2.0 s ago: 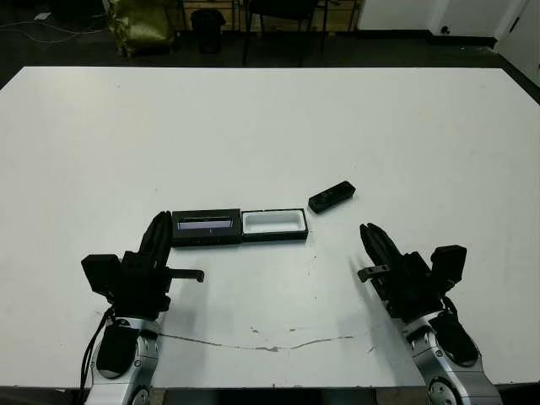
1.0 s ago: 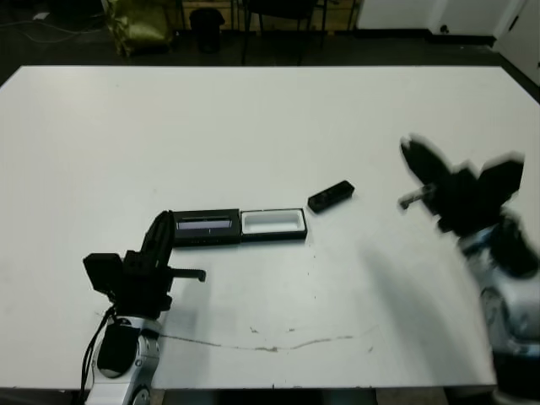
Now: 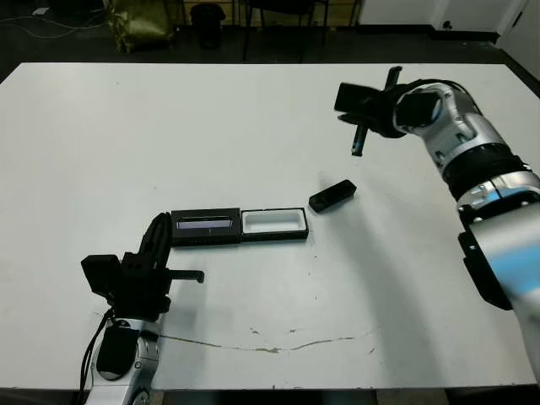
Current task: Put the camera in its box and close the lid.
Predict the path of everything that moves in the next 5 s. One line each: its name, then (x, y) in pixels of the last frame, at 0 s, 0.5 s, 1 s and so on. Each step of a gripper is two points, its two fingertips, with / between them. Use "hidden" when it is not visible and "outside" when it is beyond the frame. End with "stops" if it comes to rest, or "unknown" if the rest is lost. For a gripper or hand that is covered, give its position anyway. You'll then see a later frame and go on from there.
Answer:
right gripper: (337, 117)/(341, 108) (335, 133)/(339, 124) (338, 147)/(340, 139) (337, 157)/(340, 149) (336, 167)/(338, 158) (335, 174)/(337, 166) (335, 180)/(337, 172) (338, 183)/(339, 175) (341, 185)/(343, 178) (343, 190)/(344, 182) (345, 194)/(345, 187)

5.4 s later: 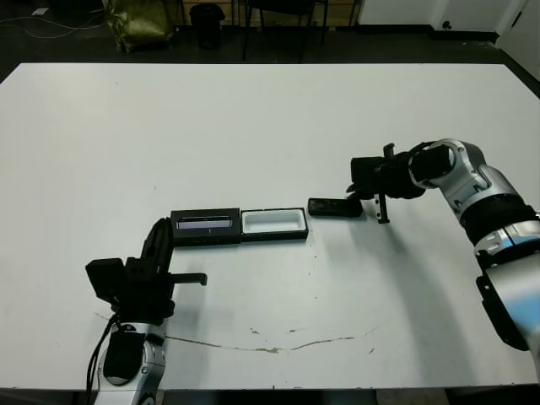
small black camera: (335, 208) (335, 211) (334, 215) (331, 219) (329, 222) stops
right gripper: (346, 198)/(346, 191) (347, 204)/(346, 197) (347, 210)/(345, 204) (343, 217)/(341, 211) (342, 221)/(339, 215) (368, 194)/(368, 187) (378, 179)/(382, 173) (368, 197)/(374, 192) (360, 221)/(367, 216) (349, 232)/(356, 226) (344, 240)/(354, 228)

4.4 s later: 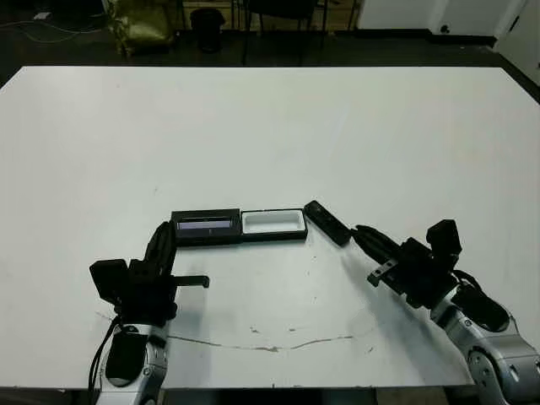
small black camera: (328, 223) (328, 223) (328, 223) (328, 223) (327, 223) (324, 223) (334, 211) (363, 149) (339, 104) (298, 158) (293, 187)
right gripper: (350, 230)/(356, 225) (345, 240)/(354, 228) (337, 242)/(353, 226) (329, 244)/(353, 225) (323, 245)/(349, 224) (323, 239)/(338, 224) (333, 228)/(349, 213) (362, 167)/(377, 151) (346, 127)/(357, 105) (315, 172)/(313, 148) (311, 197)/(306, 173)

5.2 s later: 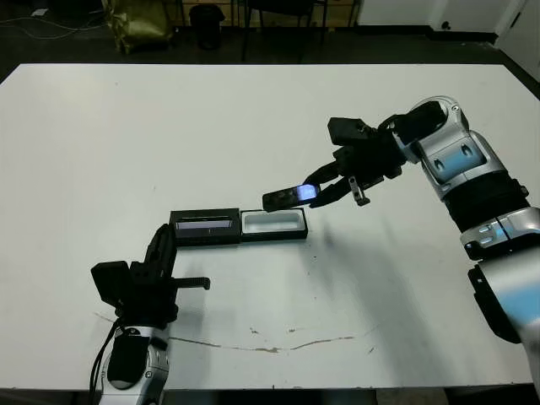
small black camera: (291, 198) (289, 207) (287, 215) (277, 220) (271, 220) stops
right gripper: (309, 207)/(303, 183) (306, 215)/(300, 192) (304, 223)/(298, 201) (294, 228)/(289, 207) (288, 228)/(283, 207) (288, 229)/(280, 204) (292, 229)/(280, 190) (294, 220)/(285, 175) (289, 205)/(285, 175) (284, 190)/(286, 175) (281, 192)/(284, 183)

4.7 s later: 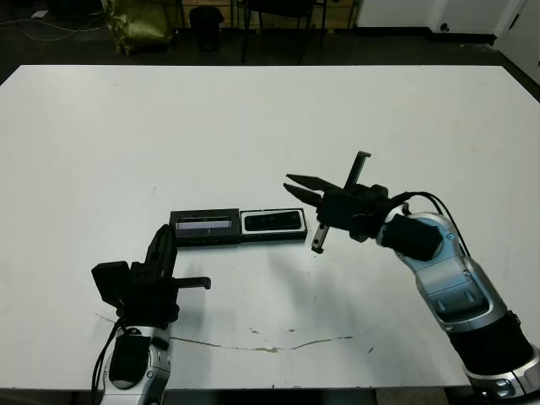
left gripper: (165, 224)/(172, 224) (165, 225)/(171, 225) (164, 226)/(171, 226) (164, 227)/(170, 227) (163, 227)/(170, 227) (163, 227)/(170, 227) (142, 202)/(151, 204) (124, 162)/(142, 186) (161, 167)/(162, 226) (174, 178)/(167, 237) (180, 188)/(172, 244)
right gripper: (283, 184)/(286, 175) (280, 198)/(283, 189) (277, 212)/(281, 203) (285, 206)/(289, 198) (309, 171)/(315, 163) (333, 136)/(340, 129) (350, 129)/(357, 122) (358, 138)/(366, 131) (361, 142)/(368, 136) stops

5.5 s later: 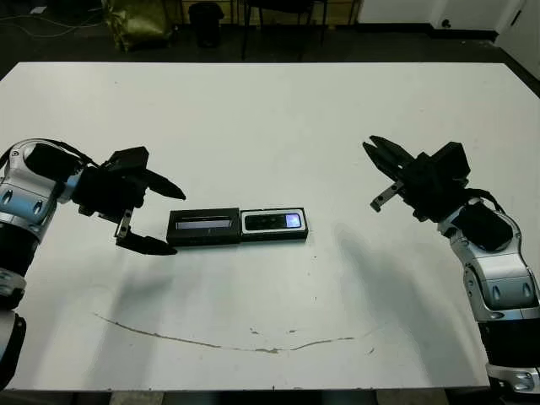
black box lid: (205, 228) (205, 228) (205, 228) (205, 228) (205, 228) (205, 228) (205, 228) (206, 219) (218, 201) (229, 182) (236, 171)
left gripper: (186, 198)/(177, 252) (184, 200)/(179, 251) (185, 199)/(182, 249) (187, 198)/(185, 248) (188, 199)/(188, 247) (188, 202)/(190, 249) (187, 206)/(193, 251) (187, 209)/(194, 235) (197, 189)/(205, 218) (207, 169)/(216, 200) (213, 157)/(223, 189)
right gripper: (363, 143)/(370, 137) (362, 145)/(369, 139) (362, 147)/(368, 141) (361, 148)/(368, 142) (361, 150)/(368, 143) (362, 150)/(369, 144) stops

